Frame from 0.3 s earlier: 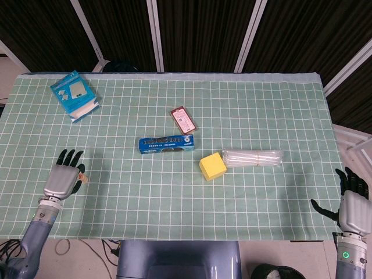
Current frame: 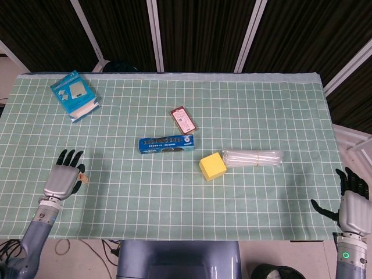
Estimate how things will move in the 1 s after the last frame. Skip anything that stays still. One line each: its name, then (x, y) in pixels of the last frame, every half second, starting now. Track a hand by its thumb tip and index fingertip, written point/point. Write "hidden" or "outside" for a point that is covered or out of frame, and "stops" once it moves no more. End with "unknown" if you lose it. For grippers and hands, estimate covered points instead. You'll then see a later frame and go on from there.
left robot hand: (80, 181)/(83, 171) (77, 180)/(80, 167) (56, 180)/(55, 148)

